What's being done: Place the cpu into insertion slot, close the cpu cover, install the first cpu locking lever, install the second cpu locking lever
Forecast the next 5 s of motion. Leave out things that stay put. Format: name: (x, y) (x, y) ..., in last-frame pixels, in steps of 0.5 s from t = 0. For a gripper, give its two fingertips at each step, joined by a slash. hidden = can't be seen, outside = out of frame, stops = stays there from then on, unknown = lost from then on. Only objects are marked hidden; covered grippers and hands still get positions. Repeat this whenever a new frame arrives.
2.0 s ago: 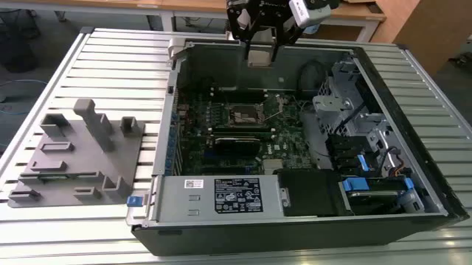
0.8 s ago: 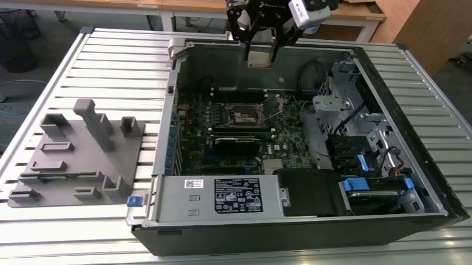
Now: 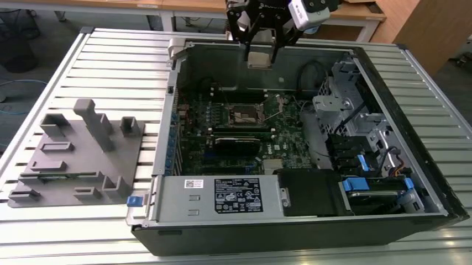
silver square CPU: (259, 60) (259, 61) (259, 62) (258, 63) (258, 64) (258, 65) (258, 67) stops

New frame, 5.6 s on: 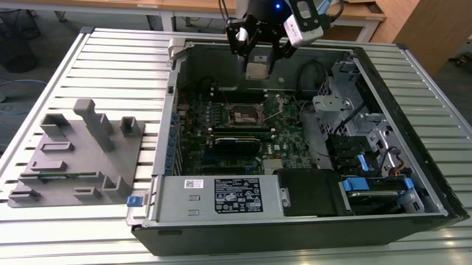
silver square CPU: (257, 71) (257, 71) (257, 72) (257, 72) (257, 73) (257, 73) (257, 74) (257, 75) (256, 77) (256, 81) (255, 83)
gripper: (267, 79)/(246, 78) (267, 79)/(246, 78) (266, 79)/(246, 79) (266, 80)/(246, 79) (266, 80)/(246, 80) (266, 80)/(246, 80) (266, 81)/(246, 80) (266, 82)/(246, 81) (266, 84)/(245, 84) (265, 87)/(245, 87) (265, 90)/(245, 89)

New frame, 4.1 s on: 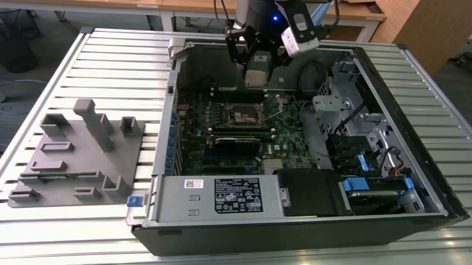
silver square CPU: (256, 78) (255, 81) (255, 83) (255, 84) (255, 84) (255, 85) (254, 87) (254, 88) stops
gripper: (266, 85)/(245, 84) (265, 88)/(245, 87) (265, 90)/(245, 89) (265, 90)/(245, 89) (264, 91)/(245, 90) (264, 92)/(244, 92) (264, 93)/(244, 92) (264, 94)/(244, 93) (263, 96)/(244, 95) stops

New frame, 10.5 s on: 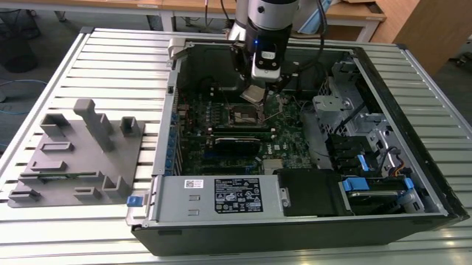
gripper: (265, 105)/(249, 96) (265, 106)/(250, 96) (265, 107)/(251, 96) (265, 108)/(252, 96) (265, 109)/(253, 97) (264, 110)/(254, 97) (264, 111)/(255, 97) stops

